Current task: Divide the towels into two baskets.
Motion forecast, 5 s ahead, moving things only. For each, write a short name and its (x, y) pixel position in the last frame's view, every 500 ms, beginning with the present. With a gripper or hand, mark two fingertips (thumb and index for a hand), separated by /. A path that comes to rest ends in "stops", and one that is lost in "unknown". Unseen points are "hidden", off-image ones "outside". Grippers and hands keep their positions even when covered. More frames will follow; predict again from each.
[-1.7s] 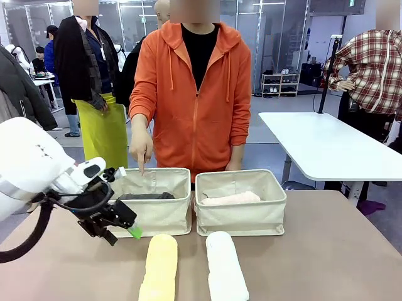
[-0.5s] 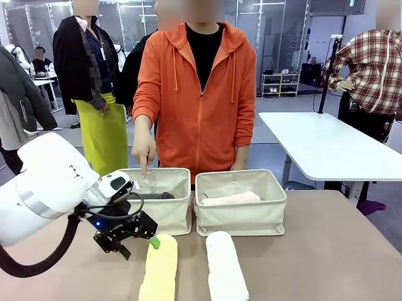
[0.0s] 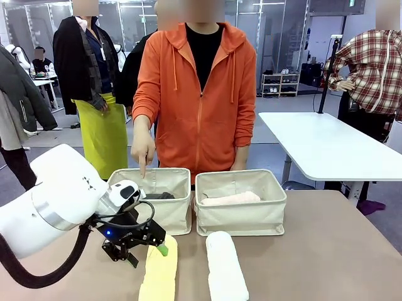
rolled yellow towel: (160, 271) (160, 271) (161, 272) (161, 269) (160, 266) (147, 241) (144, 236) (143, 201) (138, 180) (138, 175) (138, 172)
robot's left gripper: (167, 254)/(139, 264) (174, 262)/(145, 272) (175, 271)/(150, 280) (171, 274)/(161, 278) (171, 268)/(160, 271) (159, 238)/(147, 238) (157, 232)/(145, 232) (154, 207)/(144, 203) (141, 187)/(138, 177) (140, 181)/(139, 172) (137, 180)/(138, 170)

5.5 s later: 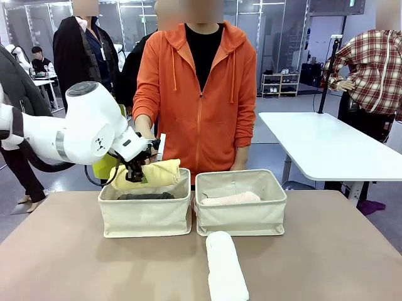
rolled yellow towel: (145, 175) (152, 187) (152, 191) (153, 192) hidden hidden hidden hidden hidden hidden hidden
hand on the left: (152, 163)/(146, 177) (157, 155)/(151, 168) (161, 159)/(156, 165) (160, 170)/(155, 176) (164, 171)/(158, 177) (163, 171)/(158, 177) (163, 171)/(158, 178) (164, 172)/(158, 178) (164, 172)/(159, 178) (166, 172)/(160, 178) (170, 171)/(165, 177)
robot's left gripper: (145, 180)/(146, 172) (151, 192)/(152, 181) (149, 198)/(151, 178) (149, 189)/(151, 168) (142, 186)/(145, 165) (144, 186)/(147, 165) (144, 186)/(147, 165) (133, 181)/(133, 165) (79, 181)/(83, 180) outside outside

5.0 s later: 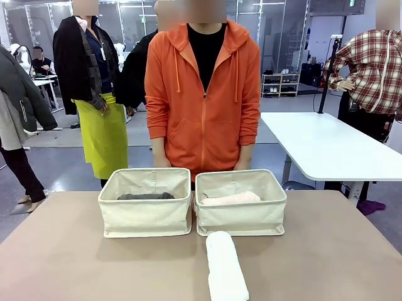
hand on the left: (170, 171)/(165, 177) (167, 167)/(161, 172) (160, 157)/(149, 171) (158, 161)/(148, 174) (153, 159)/(144, 172) (152, 159)/(144, 174) stops
hand on the right: (234, 173)/(239, 179) (246, 173)/(251, 179) (253, 171)/(259, 178) (254, 171)/(259, 178) (235, 174)/(240, 180) (231, 173)/(237, 180) stops
robot's right gripper: outside outside outside outside (399, 242)/(393, 216) (325, 236)/(309, 213) (279, 243)/(256, 226) (252, 263)/(227, 250) (245, 273)/(217, 263) (237, 280)/(210, 271) (224, 279)/(211, 276)

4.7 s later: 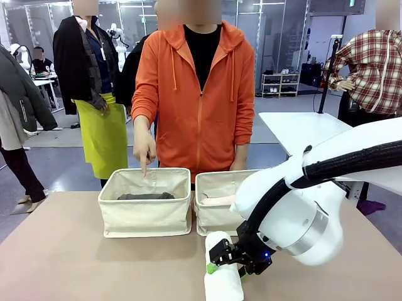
rolled white towel: (222, 270) (217, 269) (221, 260) (222, 250) (221, 244) (190, 212) (156, 179) (145, 177) (146, 184) (150, 189) (148, 191)
robot's right gripper: (232, 281)/(210, 275) (221, 277)/(211, 275) (224, 268)/(212, 270) (225, 243)/(214, 250) (228, 249)/(218, 256) (198, 207)/(192, 217) (164, 168)/(163, 179) (148, 168)/(148, 178) (150, 171)/(150, 185) (148, 170)/(148, 190) (147, 165)/(146, 189)

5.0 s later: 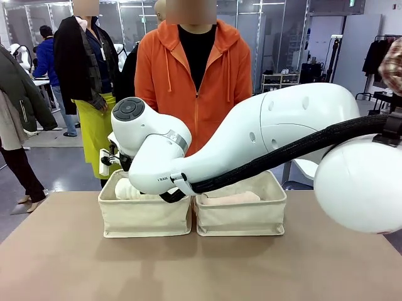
robot's right gripper: (147, 165)/(146, 189) (148, 167)/(147, 191) (148, 167)/(147, 191) (145, 161)/(143, 185) (160, 164)/(148, 185) (204, 177)/(185, 187) (256, 189)/(244, 180) (308, 218)/(300, 199) (306, 220)/(298, 201) (326, 221)/(318, 201) outside

